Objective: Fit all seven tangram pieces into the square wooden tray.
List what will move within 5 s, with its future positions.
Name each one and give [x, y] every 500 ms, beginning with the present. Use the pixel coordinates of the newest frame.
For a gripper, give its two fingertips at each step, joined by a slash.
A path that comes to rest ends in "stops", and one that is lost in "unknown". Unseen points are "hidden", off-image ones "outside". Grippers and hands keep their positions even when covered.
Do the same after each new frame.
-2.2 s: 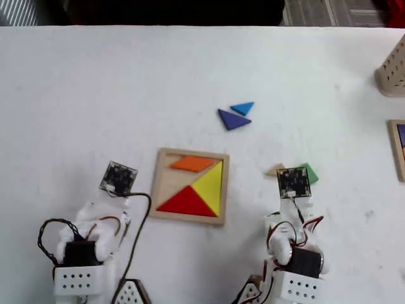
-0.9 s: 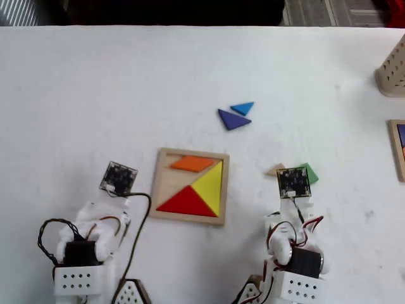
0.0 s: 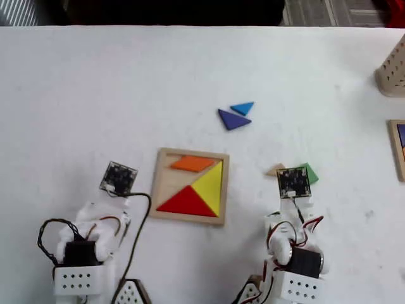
right gripper: [288, 219]/[282, 220] [288, 219]/[282, 220] [288, 219]/[282, 220] [288, 219]/[282, 220] [288, 219]/[282, 220] [288, 219]/[282, 220] [288, 219]/[282, 220] [288, 219]/[282, 220] [287, 219]/[281, 219] [284, 217]/[278, 218] [280, 215]/[274, 217]

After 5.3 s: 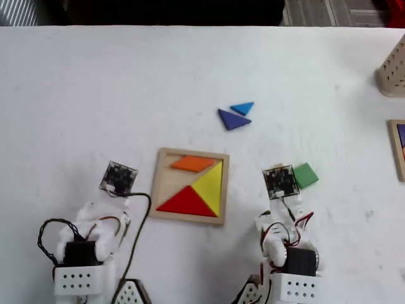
left gripper: [114, 213]/[120, 215] [114, 213]/[120, 215] [114, 213]/[120, 215] [114, 213]/[120, 215] [114, 213]/[120, 215] [115, 213]/[121, 215] [118, 205]/[125, 208] [118, 178]/[137, 180] [108, 173]/[155, 169] [98, 171]/[129, 166] [95, 171]/[113, 168]
right gripper: [278, 214]/[272, 216] [284, 204]/[278, 205] [290, 193]/[282, 194] [292, 184]/[282, 183] [286, 176]/[274, 177] [281, 172]/[270, 174] [293, 175]/[282, 175] [291, 175]/[279, 175] [270, 172]/[258, 174] [215, 168]/[206, 174] [191, 171]/[184, 178]

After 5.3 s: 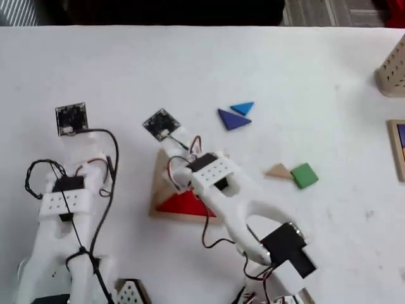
orange parallelogram piece: hidden [194, 164] [196, 164] [197, 164] hidden hidden hidden [201, 165] stops
left gripper: [94, 171]/[108, 168] [94, 171]/[108, 168] [94, 171]/[108, 168] [94, 171]/[108, 168] [94, 171]/[108, 168] [94, 171]/[108, 168] [94, 171]/[108, 168] [95, 170]/[112, 167] [99, 167]/[120, 165] [103, 151]/[137, 147] [96, 154]/[136, 146]
right gripper: [192, 171]/[186, 177] [199, 168]/[193, 175] [205, 167]/[198, 173] [204, 161]/[197, 166] [199, 160]/[192, 164] [193, 160]/[186, 165] [194, 158]/[187, 162] [224, 159]/[217, 162] [278, 167]/[269, 168] [287, 176]/[278, 177] [296, 177]/[287, 178]

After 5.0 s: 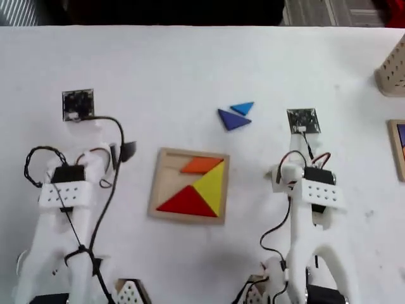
left gripper: [96, 154]/[136, 146] [99, 154]/[137, 149] [100, 153]/[137, 149] [101, 157]/[138, 155] [102, 159]/[139, 157] [103, 157]/[139, 156] [103, 157]/[139, 157] [103, 158]/[139, 159] [103, 158]/[139, 159] [104, 158]/[140, 159] [106, 158]/[143, 160]
right gripper: [296, 177]/[287, 178] [295, 175]/[286, 175] [292, 174]/[283, 175] [292, 171]/[283, 172] [305, 165]/[295, 165] [290, 168]/[278, 172] [287, 168]/[275, 177] [286, 167]/[274, 177] [280, 163]/[268, 172] [277, 161]/[265, 169] [276, 161]/[264, 171]

